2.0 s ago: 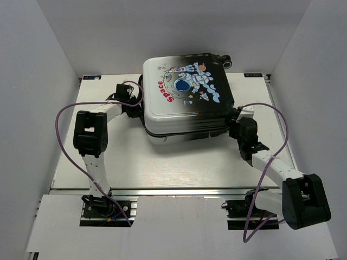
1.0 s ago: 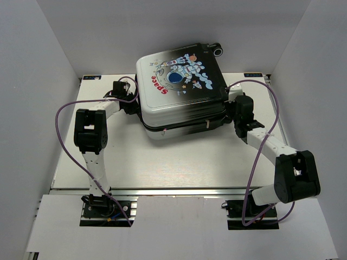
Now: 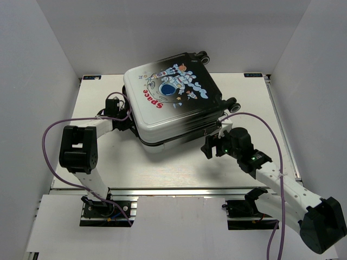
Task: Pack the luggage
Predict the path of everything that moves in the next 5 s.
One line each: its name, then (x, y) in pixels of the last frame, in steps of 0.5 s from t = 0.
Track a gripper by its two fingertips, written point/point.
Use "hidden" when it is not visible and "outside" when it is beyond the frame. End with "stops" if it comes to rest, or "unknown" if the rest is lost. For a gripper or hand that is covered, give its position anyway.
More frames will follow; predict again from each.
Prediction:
black and white space-print suitcase: (173, 101) (172, 103) (171, 103) (168, 102) (166, 100) (163, 98) (161, 96) (160, 95) (163, 97) (171, 102) (173, 106)
robot's left gripper: (131, 127)/(133, 126) (129, 129)/(131, 128) (128, 129)/(130, 128) (125, 129)/(127, 127) (124, 128)/(126, 127) (122, 127)/(124, 125) (120, 126)/(122, 124) (119, 123)/(121, 121) (116, 110)/(118, 109) (127, 95)/(137, 95) (125, 94)/(139, 93)
robot's right gripper: (201, 148)/(215, 141) (197, 138)/(211, 132) (202, 132)/(203, 131) (217, 124)/(217, 124) (217, 117)/(217, 117) (215, 112)/(215, 112) (210, 104)/(210, 104) (199, 89)/(199, 89) (197, 99)/(197, 99) (201, 125)/(201, 125) (200, 135)/(200, 135)

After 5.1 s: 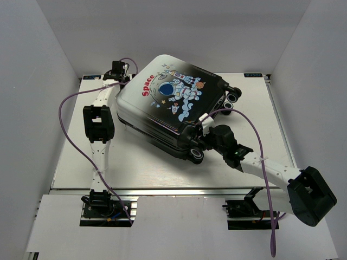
black and white space-print suitcase: (172, 106) (168, 108) (162, 112) (158, 114) (154, 115) (155, 115) (155, 115) (153, 114) (152, 115) (157, 107) (171, 95)
robot's left gripper: (123, 95)/(137, 93) (119, 96)/(133, 93) (119, 106)/(121, 105) (102, 103)/(118, 105) (97, 99)/(114, 99) (97, 127)/(113, 122) (101, 94)/(115, 86) (105, 99)/(120, 91) (102, 147)/(115, 133) (113, 140)/(124, 127) (111, 121)/(124, 110)
robot's right gripper: (200, 136)/(200, 136) (196, 140)/(196, 140) (194, 142)/(194, 142) (191, 141)/(191, 141) (192, 138)/(192, 138) (202, 127)/(202, 127) (201, 128)/(201, 128) (196, 130)/(196, 130) (194, 132)/(194, 132) (187, 138)/(187, 138) (180, 131)/(180, 131)

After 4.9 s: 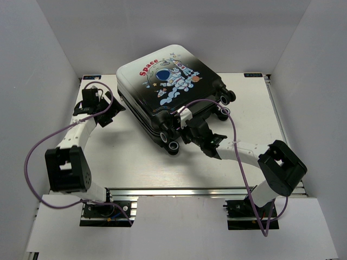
robot's left gripper: (113, 120)/(125, 109) (134, 126)/(148, 120) (160, 132)/(178, 130) (160, 142)/(179, 140) (161, 137)/(179, 132) (164, 135)/(177, 130) (158, 135)/(169, 129) (162, 130)/(171, 123) (161, 129)/(170, 123) (155, 130)/(164, 124) (152, 132)/(160, 125)
robot's right gripper: (180, 131)/(180, 131) (179, 131)/(179, 131) (189, 127)/(189, 127) (189, 128)/(189, 128) (190, 128)/(190, 128) (192, 128)/(192, 128) (212, 118)/(212, 118) (217, 110)/(217, 110) (224, 108)/(224, 108) (225, 99)/(225, 99) (217, 92)/(217, 92)

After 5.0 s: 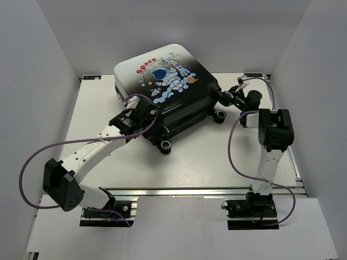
black and white space-print suitcase: (166, 94) (163, 99) (166, 110) (164, 110) (164, 110) (164, 109) (167, 110) (172, 112) stops
robot's left gripper: (152, 132)/(161, 125) (140, 137)/(149, 130) (113, 137)/(131, 126) (120, 117)/(138, 107) (97, 113)/(110, 100) (109, 99)/(122, 92) (131, 78)/(144, 72) (138, 66)/(153, 61) (130, 64)/(149, 62) (147, 143)/(160, 144) (163, 156)/(176, 163)
robot's right gripper: (219, 93)/(219, 93) (212, 97)/(212, 97) (214, 120)/(214, 120) (212, 121)/(214, 120) (212, 102)/(229, 102) (208, 113)/(223, 109) (200, 130)/(215, 124) (206, 131)/(223, 128) (206, 145)/(222, 140) (200, 164)/(213, 157) (195, 160)/(208, 154)

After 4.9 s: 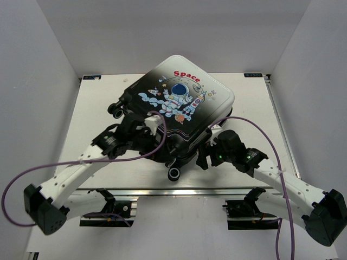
black and white space-print suitcase: (175, 113) (175, 113) (174, 112) (173, 111) (173, 111) (171, 109) (165, 106) (152, 106) (140, 106) (140, 107) (146, 108)
robot's left gripper: (159, 155)/(172, 160) (165, 158)/(179, 168) (165, 161)/(174, 168) (162, 159)/(172, 165) (162, 158)/(173, 162) (160, 157)/(172, 158) (156, 158)/(168, 156) (150, 157)/(162, 152) (141, 158)/(153, 153) (122, 156)/(142, 147) (117, 127)/(134, 115)
robot's right gripper: (196, 162)/(209, 156) (191, 156)/(204, 150) (191, 155)/(197, 151) (190, 154)/(192, 153) (202, 144)/(203, 143) (217, 127)/(218, 127) (223, 111)/(225, 111) (208, 97)/(209, 96) (190, 83)/(191, 82) (198, 100)/(199, 99) (205, 116)/(206, 115)

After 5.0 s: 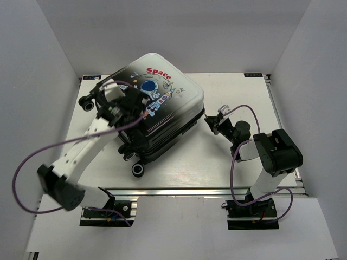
black and white space-print suitcase: (146, 108) (146, 108) (146, 108) (153, 103) (163, 93) (165, 91) (167, 95) (164, 109) (163, 111) (165, 107) (164, 108)
robot's left gripper: (116, 118)/(132, 106) (90, 112)/(101, 96) (83, 109)/(88, 92) (93, 98)/(97, 85) (110, 75)/(116, 65) (111, 72)/(117, 62) (113, 68)/(120, 60) (136, 61)/(145, 56) (136, 58)/(146, 54) (134, 60)/(147, 55) (149, 64)/(166, 63)
robot's right gripper: (206, 117)/(207, 116) (207, 117)/(208, 116) (207, 115)/(208, 114) (211, 113)/(212, 112) (221, 99)/(223, 98) (210, 79)/(211, 78) (201, 75)/(202, 74) (204, 120)/(205, 119) (220, 107)/(222, 106) (211, 110)/(213, 110) (210, 113)/(211, 112)

